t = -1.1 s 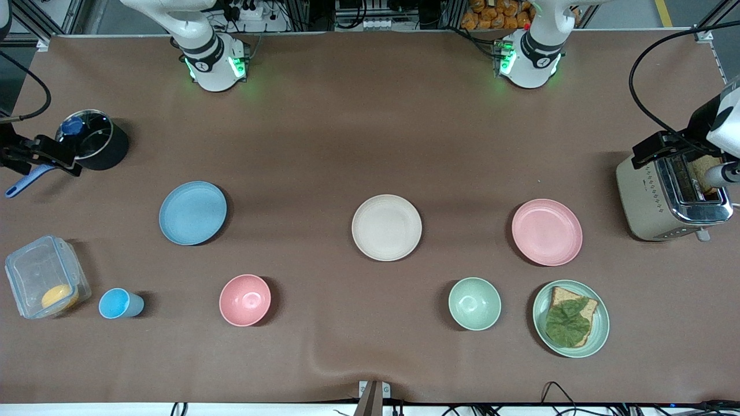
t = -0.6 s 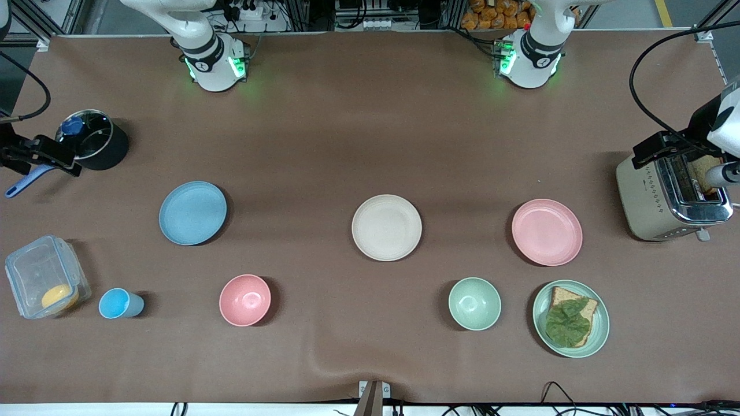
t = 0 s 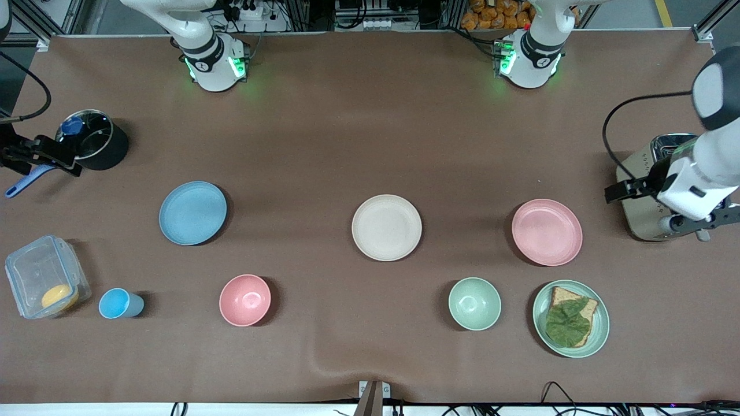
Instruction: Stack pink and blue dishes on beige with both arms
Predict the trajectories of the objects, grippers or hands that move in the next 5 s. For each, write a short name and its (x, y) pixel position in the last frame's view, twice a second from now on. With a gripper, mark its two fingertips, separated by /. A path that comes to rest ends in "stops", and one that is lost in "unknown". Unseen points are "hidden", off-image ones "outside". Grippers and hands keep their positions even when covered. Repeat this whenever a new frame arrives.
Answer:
pink plate: (547, 231) (547, 231) (547, 231) (547, 231) (547, 231) (533, 233) (505, 238) (417, 220) (387, 216) (386, 221) (387, 226)
blue plate: (193, 213) (193, 213) (193, 213) (193, 213) (193, 213) (193, 213) (193, 213) (195, 214) (194, 214) (214, 218) (238, 221)
robot's left gripper: (610, 199)/(652, 192) (587, 222)/(619, 215) (570, 229)/(599, 221) (569, 229)/(593, 222) (572, 228)/(584, 224) (576, 230)/(578, 229) (543, 228)/(545, 228) (452, 209)/(454, 208) (415, 207)/(417, 206) (419, 212)/(421, 211) (418, 217)/(420, 216)
robot's right gripper: (32, 171)/(78, 172) (33, 176)/(78, 178) (56, 188)/(95, 191) (105, 209)/(136, 210) (121, 215)/(149, 212) (138, 218)/(163, 214) (156, 218)/(171, 215) (165, 217)/(166, 217) (163, 218)/(164, 217) (163, 217)/(164, 217) (209, 220)/(209, 220)

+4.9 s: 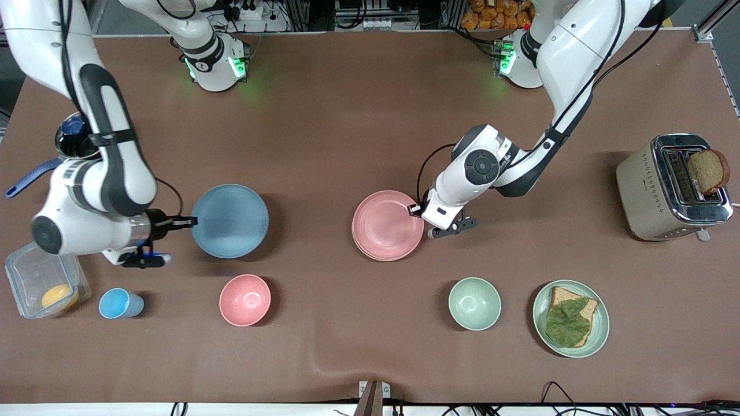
blue plate: (229, 221) (263, 223) (282, 219) (320, 208) (357, 211) (383, 217) (386, 225) stops
robot's left gripper: (419, 215)/(420, 215) (417, 219)/(418, 218) (413, 227)/(428, 222) (476, 239)/(507, 227) (583, 221)/(625, 213) (637, 198)/(686, 191) (639, 182)/(689, 174) (653, 176)/(702, 166) (649, 167)/(699, 158) (636, 158)/(686, 151) (626, 151)/(677, 148)
robot's right gripper: (193, 220)/(194, 220) (229, 220)/(230, 220) (247, 216)/(247, 216) (285, 205)/(285, 205) (332, 206)/(333, 206) (350, 213)/(351, 213) (353, 222)/(354, 222) (341, 228)/(360, 228) (280, 231)/(307, 235) (196, 232)/(225, 234) (117, 226)/(153, 228)

